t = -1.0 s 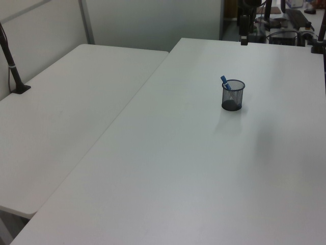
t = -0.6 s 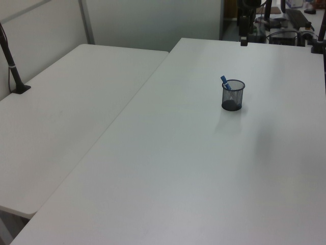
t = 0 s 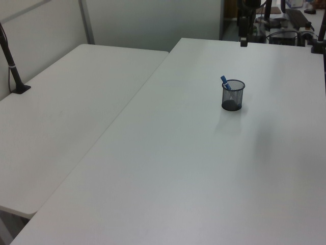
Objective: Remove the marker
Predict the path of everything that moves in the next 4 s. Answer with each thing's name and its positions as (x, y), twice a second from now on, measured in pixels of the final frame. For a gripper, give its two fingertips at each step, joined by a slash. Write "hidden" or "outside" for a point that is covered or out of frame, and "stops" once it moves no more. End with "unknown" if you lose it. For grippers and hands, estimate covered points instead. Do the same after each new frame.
blue and white marker: (230, 91) (230, 91) (230, 91) (231, 91) (234, 83) (236, 69) (236, 82) (230, 113) (224, 126)
gripper: (249, 35)/(244, 46) (243, 41)/(237, 52) (233, 62)/(227, 73) (225, 77)/(222, 82) (224, 78)/(223, 80) (229, 50)/(228, 52) (225, 67)/(224, 68) (217, 100)/(215, 102) (213, 111)/(209, 118)

